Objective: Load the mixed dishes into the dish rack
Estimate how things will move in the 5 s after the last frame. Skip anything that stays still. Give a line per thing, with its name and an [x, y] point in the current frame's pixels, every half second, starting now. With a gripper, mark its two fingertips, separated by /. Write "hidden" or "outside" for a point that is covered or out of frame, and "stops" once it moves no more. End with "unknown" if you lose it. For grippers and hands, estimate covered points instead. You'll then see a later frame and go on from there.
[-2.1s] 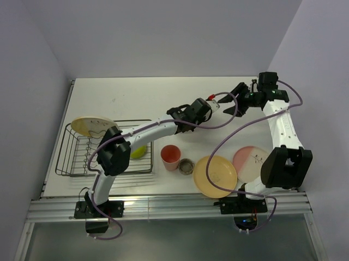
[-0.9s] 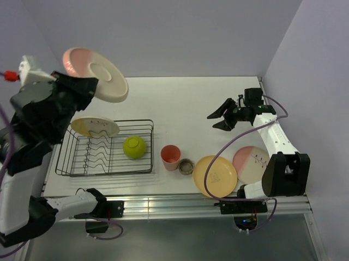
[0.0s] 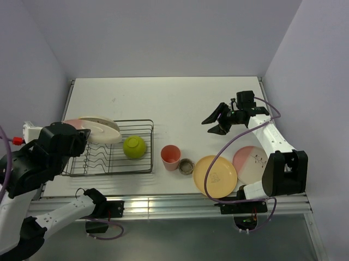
pink and cream plate: [91, 131] [100, 134] [99, 136] [95, 133] stops
robot's left gripper: [88, 132]/[89, 130] [98, 130]/[98, 128] [94, 134]/[95, 132] [92, 128]/[92, 125] [90, 128]/[90, 126] [91, 130]/[91, 128] [90, 136]/[92, 120] [96, 124]/[99, 105] [156, 91]/[169, 82] [188, 109]/[201, 110] [184, 108]/[196, 111]
robot's right gripper: [202, 123]/[208, 131] [204, 128]/[210, 135] [201, 133]/[208, 139] [198, 132]/[205, 139] [197, 130]/[204, 137] [197, 131]/[204, 137] [198, 130]/[204, 136] [201, 123]/[207, 130] [226, 130]/[232, 138] [239, 156]/[239, 156] [238, 158]/[238, 158]

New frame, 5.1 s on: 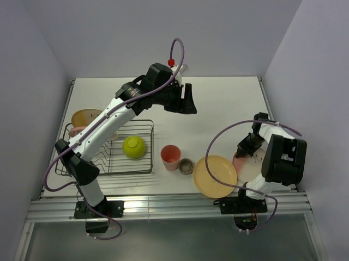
pink and cream plate: [253, 165] [233, 146] [222, 136] [222, 136] [221, 136] [217, 133] [215, 129] [213, 129] [212, 128] [211, 123] [202, 110]
robot's left gripper: [184, 110]/[196, 112] [185, 114]/[197, 117] [191, 124]/[201, 126] [194, 122]/[204, 124] [194, 120]/[203, 123] [195, 121]/[205, 129] [201, 138]/[206, 153] [211, 139]/[216, 155] [209, 136]/[214, 150] [210, 133]/[210, 134] [201, 118]/[202, 120]
robot's right gripper: [237, 157]/[237, 157] [219, 135]/[219, 135] [218, 115]/[221, 118] [234, 145]/[241, 151] [232, 151]/[235, 154] [232, 147]/[232, 147] [230, 137]/[230, 137] [227, 139]/[227, 139] [226, 138]/[226, 138] [226, 128]/[226, 128] [227, 120]/[232, 127]

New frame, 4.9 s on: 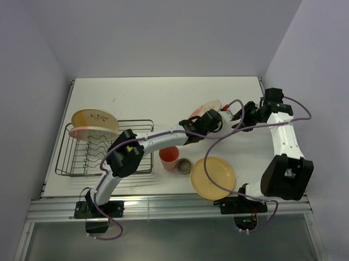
pink and cream plate: [205, 113] [163, 81] [102, 54] [77, 106] [85, 138] [96, 146] [99, 143] [98, 137] [93, 135] [91, 137] [91, 139]
robot's left gripper: [204, 121]/[205, 123] [178, 75]/[181, 76] [94, 59]/[96, 57] [76, 113]/[76, 110] [85, 141]/[85, 138] [93, 145]/[93, 142] [99, 139]/[100, 137] [96, 135]/[97, 133] [87, 132]/[87, 129] [88, 134]/[88, 131] [90, 139]/[91, 127]
robot's right gripper: [228, 120]/[232, 127] [221, 134]/[225, 140] [210, 128]/[214, 134] [206, 129]/[210, 134] [206, 130]/[210, 135] [206, 133]/[210, 137] [206, 135]/[210, 139] [206, 135]/[210, 140] [205, 135]/[209, 139] [206, 135]/[210, 139] [217, 150]/[223, 154]

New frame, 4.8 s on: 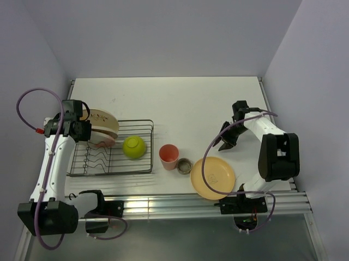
yellow plate: [213, 178] [213, 178] [213, 178] [212, 162] [209, 144] [207, 138] [206, 138] [208, 124] [203, 100] [191, 101] [189, 101]
robot's left gripper: [89, 134]/[89, 131] [90, 142]/[94, 122] [92, 131]/[95, 110] [115, 113]/[126, 96] [142, 102]/[160, 94] [163, 106]/[180, 105] [168, 110]/[185, 111] [168, 112]/[185, 111] [184, 108]/[190, 92] [186, 85]/[184, 65] [178, 86]/[177, 65]
robot's right gripper: [214, 146]/[219, 150] [221, 156]/[226, 159] [221, 161]/[224, 163] [209, 155]/[212, 156] [204, 127]/[208, 129] [220, 143]/[228, 147] [220, 147]/[222, 148] [224, 134]/[224, 134] [224, 105]/[224, 105] [214, 102]/[214, 102] [214, 101]/[214, 101]

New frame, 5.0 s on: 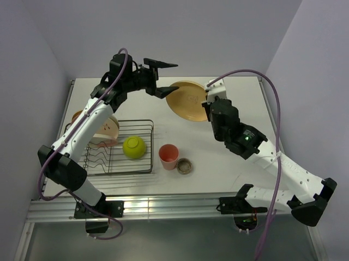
yellow plate: [189, 101] [187, 101] [184, 102] [167, 97] [133, 115] [108, 146] [104, 157] [100, 143] [97, 146] [93, 147] [92, 151]
robot's left gripper: [178, 87]/[177, 66] [176, 95]/[178, 75] [176, 97]/[177, 91] [168, 91]/[169, 90] [120, 108]/[121, 106] [107, 135]/[108, 133] [101, 151]/[101, 150] [97, 136]/[97, 134] [94, 139]/[94, 137] [90, 142]/[90, 140] [91, 165]/[91, 143]
robot's right gripper: [214, 101]/[214, 101] [209, 103]/[209, 103] [205, 107]/[205, 107] [188, 112]/[209, 102] [233, 95]/[261, 97] [212, 103]/[237, 102] [210, 108]/[235, 107] [210, 110]/[234, 108] [211, 110]/[235, 108] [198, 119]/[220, 115] [184, 135]/[203, 128]

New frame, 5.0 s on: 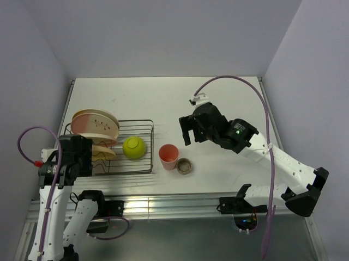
pink cup: [169, 157] [169, 157] [168, 157] [165, 144] [163, 110] [150, 112] [154, 99] [155, 98] [156, 97] [140, 118] [135, 144]
robot's left gripper: [91, 165]/[91, 143] [92, 153]/[94, 130] [96, 140]/[100, 119] [116, 111]/[122, 95] [131, 100]/[132, 93] [144, 103]/[142, 100] [145, 109]/[142, 111] [146, 105]/[143, 106] [145, 104]/[145, 103] [126, 120]/[136, 115] [123, 146]/[137, 142]
robot's right gripper: [184, 135]/[203, 128] [181, 151]/[198, 144] [171, 154]/[180, 150] [175, 147]/[175, 147] [177, 103]/[177, 103] [164, 113]/[164, 113] [171, 100]/[171, 100] [171, 100]/[171, 100] [171, 97]/[172, 105] [184, 115]/[195, 125] [189, 136]/[204, 141]

